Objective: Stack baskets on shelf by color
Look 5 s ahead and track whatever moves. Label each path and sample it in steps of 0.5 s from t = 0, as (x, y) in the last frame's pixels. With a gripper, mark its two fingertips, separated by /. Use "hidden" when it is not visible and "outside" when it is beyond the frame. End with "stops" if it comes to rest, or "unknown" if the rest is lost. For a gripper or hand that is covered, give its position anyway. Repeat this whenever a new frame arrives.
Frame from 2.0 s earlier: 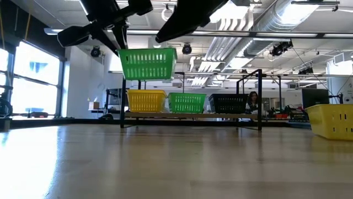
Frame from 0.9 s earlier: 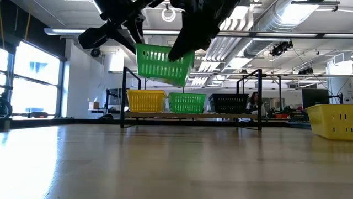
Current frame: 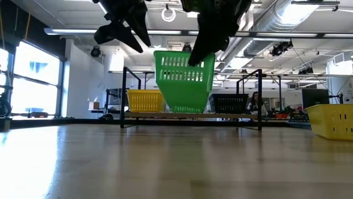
green plastic basket: (184, 79) (187, 54) (196, 39) (188, 64) (187, 80) (188, 87) (189, 88) (188, 89) (188, 93) (188, 101) (188, 101)
robot's left gripper: (143, 52)/(150, 47) (142, 43)/(147, 39) (141, 45)/(147, 41) (141, 48)/(146, 44) (140, 48)/(146, 44) (140, 48)/(146, 44) (140, 48)/(146, 44) (140, 48)/(146, 44) (140, 48)/(146, 44) (140, 48)/(146, 44) (136, 49)/(141, 45)
robot's right gripper: (191, 65)/(191, 65) (193, 46)/(193, 46) (201, 35)/(201, 35) (196, 61)/(196, 61) (195, 81)/(195, 81) (195, 84)/(195, 84) (195, 84)/(195, 84) (196, 84)/(196, 84) (195, 83)/(194, 82) (195, 79)/(195, 79) (203, 67)/(204, 69)

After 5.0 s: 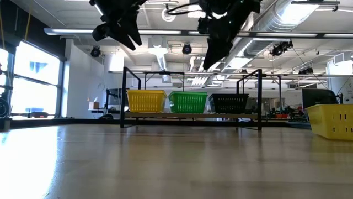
black plastic basket: hidden hidden hidden hidden hidden hidden hidden hidden hidden (343, 112) (292, 66)
robot's left gripper: (136, 49)/(141, 45) (137, 45)/(141, 41) (137, 42)/(140, 37) stops
robot's right gripper: (203, 67)/(204, 69) (226, 55)/(227, 58) (273, 35)/(271, 42) outside outside outside outside outside outside outside (352, 19)/(352, 19)

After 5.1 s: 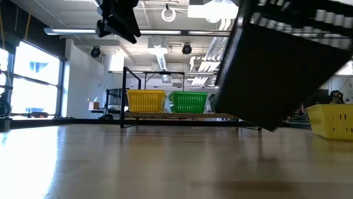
black plastic basket: (281, 56) (252, 62) (223, 67) (225, 75) (228, 81) (228, 86) (227, 89) (227, 92) stops
robot's left gripper: (137, 43)/(140, 38) (136, 51)/(140, 48) (134, 55)/(139, 52) stops
robot's right gripper: (309, 19)/(309, 19) (233, 38)/(233, 38) (224, 60)/(224, 60) (228, 69)/(228, 69) (228, 80)/(228, 80) (229, 82)/(229, 82) (229, 84)/(229, 84) (231, 87)/(231, 87) (232, 87)/(230, 87) (231, 79)/(230, 79) (229, 81)/(230, 81)

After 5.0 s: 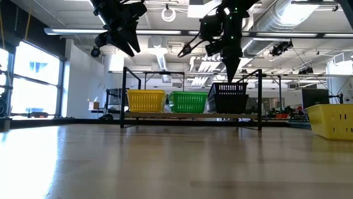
black plastic basket: (228, 95) (228, 96) (228, 96) (229, 98) (229, 100) stops
robot's left gripper: (134, 55)/(139, 52) (134, 55)/(139, 52) (134, 55)/(139, 52) (134, 55)/(139, 52) (136, 53)/(140, 49) (122, 49)/(125, 43) (96, 31)/(94, 20) outside outside outside outside
robot's right gripper: (229, 81)/(230, 81) (230, 86)/(230, 86) (233, 82)/(233, 82) (233, 88)/(233, 88) (233, 77)/(234, 78) (234, 58)/(235, 60) (254, 42)/(254, 45) (265, 32)/(265, 36) (268, 29)/(267, 34) stops

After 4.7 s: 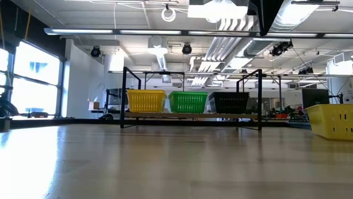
green plastic basket: hidden hidden hidden (103, 66) (123, 63) (158, 59) (181, 57) (186, 59) (188, 65) (201, 70) (213, 66)
robot's left gripper: outside outside outside (61, 100)/(61, 100) (139, 70)/(139, 70) (157, 68)/(157, 68) (162, 65)/(162, 65) (167, 63)/(167, 63) (165, 65)/(168, 62) (163, 68)/(171, 60) (162, 68)/(168, 61)
robot's right gripper: (268, 29)/(265, 34) (266, 29)/(264, 34) (254, 18)/(251, 25) outside outside outside (191, 29)/(186, 35) (199, 59)/(196, 61) (197, 62)/(197, 62) (209, 67)/(209, 67) (222, 60)/(222, 60)

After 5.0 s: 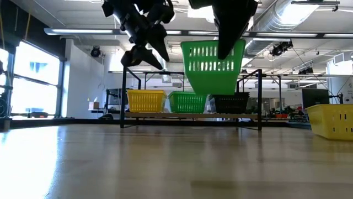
green plastic basket: (213, 66) (208, 52) (199, 62) (190, 71) (188, 78) (190, 83) (192, 89) (192, 93) (192, 96) (192, 99) (192, 99)
robot's left gripper: (162, 68)/(168, 61) (156, 58)/(160, 52) (151, 56)/(155, 51) (146, 60)/(151, 56) (144, 61)/(149, 57) (144, 61)/(149, 57) (144, 61)/(149, 57) (144, 61)/(149, 57) (144, 61)/(148, 57) (139, 54)/(142, 50) (138, 52)/(140, 48)
robot's right gripper: (222, 60)/(222, 60) (215, 49)/(215, 49) (203, 48)/(203, 48) (196, 67)/(196, 67) (196, 82)/(196, 82) (198, 89)/(198, 89) (198, 89)/(198, 89) (198, 86)/(198, 86) (207, 73)/(208, 75) (214, 67)/(215, 70) (244, 64)/(245, 64)

